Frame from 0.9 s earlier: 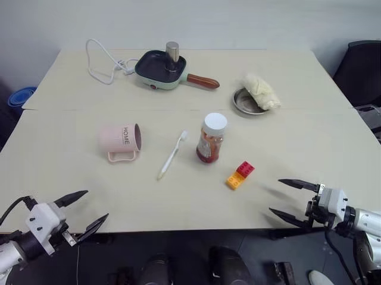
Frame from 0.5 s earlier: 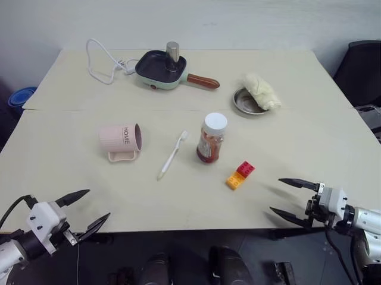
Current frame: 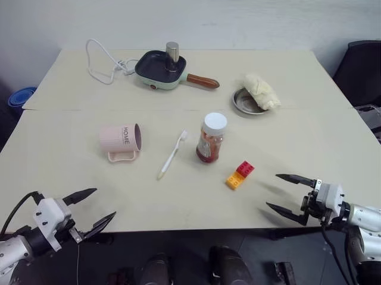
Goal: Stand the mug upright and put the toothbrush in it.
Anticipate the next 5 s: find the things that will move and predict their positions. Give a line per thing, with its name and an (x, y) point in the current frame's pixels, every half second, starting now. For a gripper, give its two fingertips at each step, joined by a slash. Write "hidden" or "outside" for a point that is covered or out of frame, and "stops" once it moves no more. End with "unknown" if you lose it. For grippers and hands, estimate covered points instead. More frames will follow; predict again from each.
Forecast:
red and yellow toy blocks: (240, 175) (262, 166) (284, 157) (305, 154) (311, 155) (315, 156) (315, 156) (315, 156) (317, 156) (322, 158) (321, 157)
clear bottle with white cap: (211, 138) (211, 138) (211, 138) (210, 138) (208, 139) (204, 139) (273, 138) (319, 149) (340, 164) (344, 167) (344, 167)
left gripper: (97, 189)/(116, 211) (126, 182)/(142, 209) (154, 175)/(167, 208) (155, 174)/(168, 206) (139, 175)/(154, 205) (126, 176)/(142, 204) (141, 171)/(155, 199) (149, 165)/(162, 194) (132, 165)/(146, 192) (93, 168)/(114, 191) (103, 155)/(120, 179)
right gripper: (276, 175)/(266, 202) (281, 159)/(271, 177) (287, 143)/(277, 152) (281, 137)/(268, 146) (243, 137)/(227, 149) (211, 135)/(190, 146) (277, 135)/(256, 141) (320, 146)/(298, 152) (312, 158)/(291, 171) (275, 159)/(262, 184) (250, 162)/(242, 192)

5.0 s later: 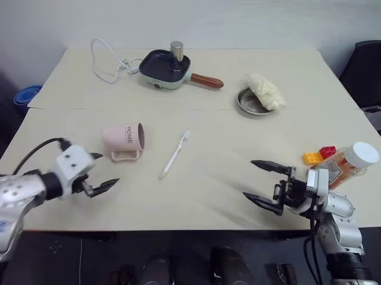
pink mug: (124, 140) (126, 139) (159, 135) (217, 151) (226, 154) stops
white toothbrush: (176, 154) (176, 154) (176, 154) (176, 154) (189, 161) (192, 163) (192, 163) (192, 162) (190, 148) (200, 105) (261, 114)
left gripper: (103, 155)/(120, 179) (133, 151)/(139, 168) (162, 147)/(169, 156) (221, 164)/(227, 171) (221, 161)/(223, 186) (128, 170)/(141, 191) (127, 163)/(145, 178) (175, 157)/(186, 167) (183, 150)/(189, 155) (192, 116)/(196, 119) (251, 118)/(256, 127)
right gripper: (250, 162)/(242, 192) (252, 163)/(242, 192) (274, 162)/(260, 191) (289, 170)/(272, 198) (284, 167)/(267, 196) (273, 168)/(260, 198) (271, 165)/(260, 197) (274, 160)/(262, 193) (279, 161)/(265, 192) (287, 162)/(269, 192) (298, 156)/(273, 184)

